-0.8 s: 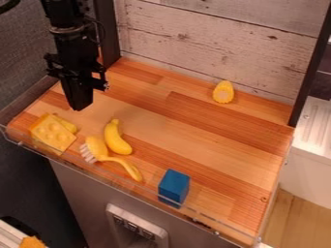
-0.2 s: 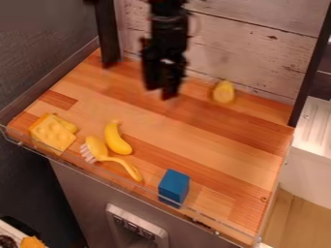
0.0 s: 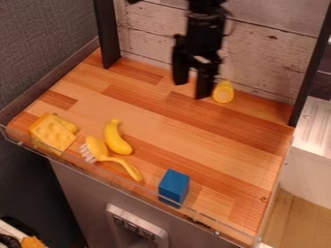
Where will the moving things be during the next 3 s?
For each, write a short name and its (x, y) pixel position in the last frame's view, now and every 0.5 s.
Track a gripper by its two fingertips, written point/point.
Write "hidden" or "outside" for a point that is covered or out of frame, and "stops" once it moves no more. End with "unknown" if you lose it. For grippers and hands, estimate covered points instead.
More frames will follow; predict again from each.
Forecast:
yellow toy corn cob: (223, 92) (223, 92) (224, 91) (222, 87) (218, 87) stops
black robot gripper: (180, 84)/(201, 98) (212, 84)/(241, 97) (219, 100)/(248, 113) (222, 109)/(242, 121) (227, 113)/(231, 114) (228, 114)/(232, 115) (221, 110)/(226, 111)

